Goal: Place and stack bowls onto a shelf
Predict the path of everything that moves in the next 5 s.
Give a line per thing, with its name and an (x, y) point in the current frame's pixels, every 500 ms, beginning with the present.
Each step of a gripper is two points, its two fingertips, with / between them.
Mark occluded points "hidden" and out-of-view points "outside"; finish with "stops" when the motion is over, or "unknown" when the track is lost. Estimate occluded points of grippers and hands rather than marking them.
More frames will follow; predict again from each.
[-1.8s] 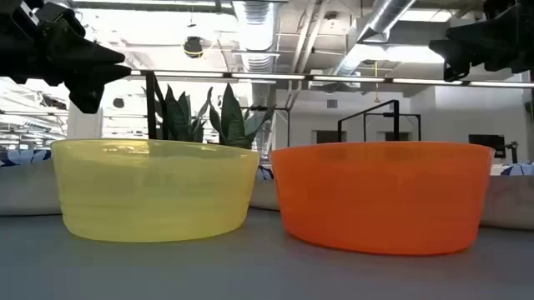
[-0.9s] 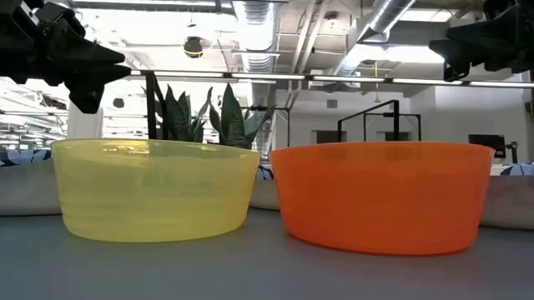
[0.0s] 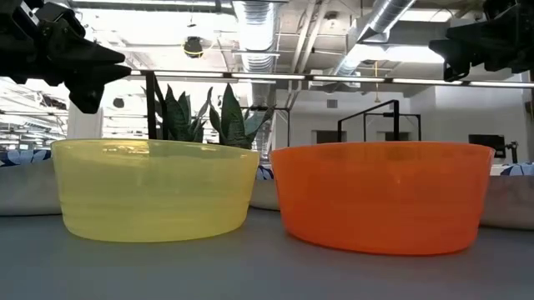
robot's left gripper: (130, 69)/(125, 58) (135, 82)/(135, 70) (136, 77)/(136, 65) (122, 37)/(121, 25) (124, 17)/(125, 6) (130, 3)/outside outside outside outside stops
robot's right gripper: (448, 32)/(430, 44) (448, 32)/(430, 44) (450, 10)/(432, 26) outside outside outside (458, 43)/(463, 52) (482, 128)/(479, 134) (488, 162)/(492, 165) (494, 188)/(504, 188) (485, 174)/(486, 174)

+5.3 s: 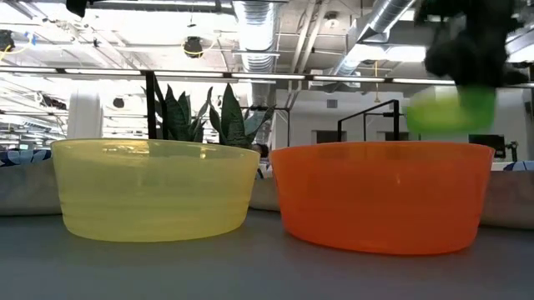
green plastic bowl: (450, 111) (349, 16) (279, 45) (246, 86) (232, 107) (219, 128) (210, 132) (212, 132) (214, 135) (216, 137) (216, 142)
robot's left gripper: outside (139, 0)/outside (138, 4)/outside (137, 6)/outside (137, 7)/outside (137, 8)/outside (137, 9)/outside stops
robot's right gripper: (465, 117)/(465, 118) (350, 15)/(350, 15) (280, 65)/(280, 66) (259, 97)/(260, 97) (246, 122)/(246, 122) (235, 128)/(235, 128) (228, 134)/(228, 134) (230, 135)/(230, 135) (230, 135)/(230, 135) (234, 136)/(234, 136) (233, 141)/(234, 142)

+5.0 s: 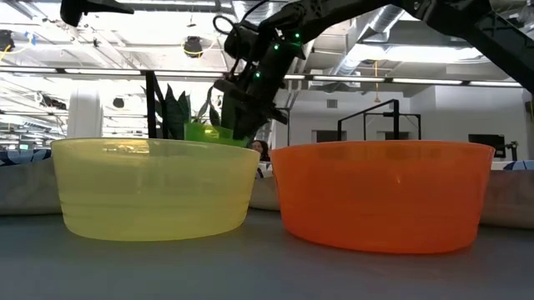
green plastic bowl: (216, 142) (215, 142) (211, 152) stops
purple plastic bowl: hidden hidden hidden hidden hidden hidden hidden hidden (390, 129) (306, 105) (237, 89)
robot's right gripper: (233, 141)/(234, 142) (232, 141)/(233, 141) (228, 139)/(231, 140) (255, 113)/(265, 120) (351, 28)/(358, 36) (419, 117)/(437, 125) (397, 167)/(414, 172) (417, 195)/(419, 195) (408, 143)/(409, 143) (308, 74)/(308, 74) (247, 104)/(247, 105)

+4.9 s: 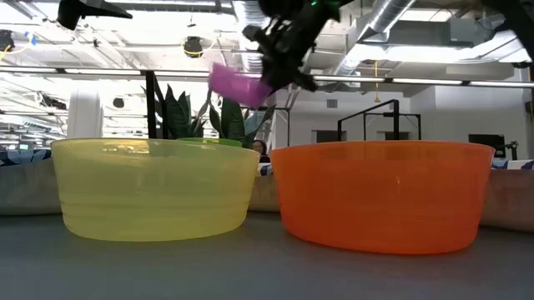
purple plastic bowl: (239, 86) (227, 102) (217, 120) (213, 140) (212, 148) stops
blue-patterned paper bowl: (295, 188) (295, 188) (295, 188) (295, 188) (295, 188) (295, 188) (295, 172) (295, 150) (294, 126) (293, 112) (293, 129)
robot's left gripper: (134, 17)/outside (134, 18)/outside (134, 18)/outside (134, 18)/outside (133, 19)/outside (134, 20)/outside (132, 25)/outside stops
robot's right gripper: (256, 99)/(256, 99) (231, 121)/(232, 121) (233, 122)/(235, 124) (224, 115)/(235, 124) (281, 97)/(291, 105) (319, 143)/(334, 153) (338, 189)/(351, 197) (349, 163)/(349, 163) (335, 100)/(335, 100) (318, 120)/(318, 120) (313, 130)/(313, 130)

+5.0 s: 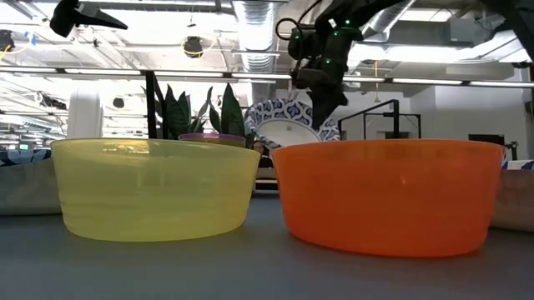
blue-patterned paper bowl: (293, 129) (298, 140) (299, 146) (298, 153) stops
blue-patterned paper bowl: (511, 195) (511, 195) (511, 195) (511, 195) (511, 195) (510, 194) (507, 192) (499, 186) (372, 98) (305, 94) (296, 107)
robot's right gripper: (313, 130)/(313, 130) (319, 141)/(319, 141) (319, 141)/(323, 143) (312, 100)/(318, 105) (400, 77)/(401, 85) (491, 136)/(487, 147) (515, 186)/(510, 192) (511, 175)/(511, 176) (395, 76)/(395, 76) (323, 85)/(323, 85) (321, 106)/(322, 106)

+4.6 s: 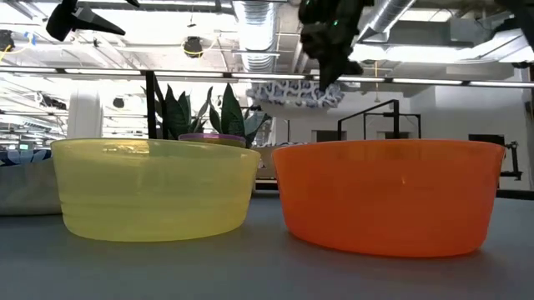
blue-patterned paper bowl: (295, 98) (296, 109) (296, 119) (297, 124) (298, 130) (297, 141) (296, 152) stops
robot's right gripper: (321, 91)/(321, 92) (322, 107)/(322, 107) (319, 109)/(320, 109) (318, 116)/(318, 116) (317, 116)/(318, 117) (314, 114)/(319, 119) (346, 75)/(352, 86) (457, 55)/(461, 65) outside outside outside

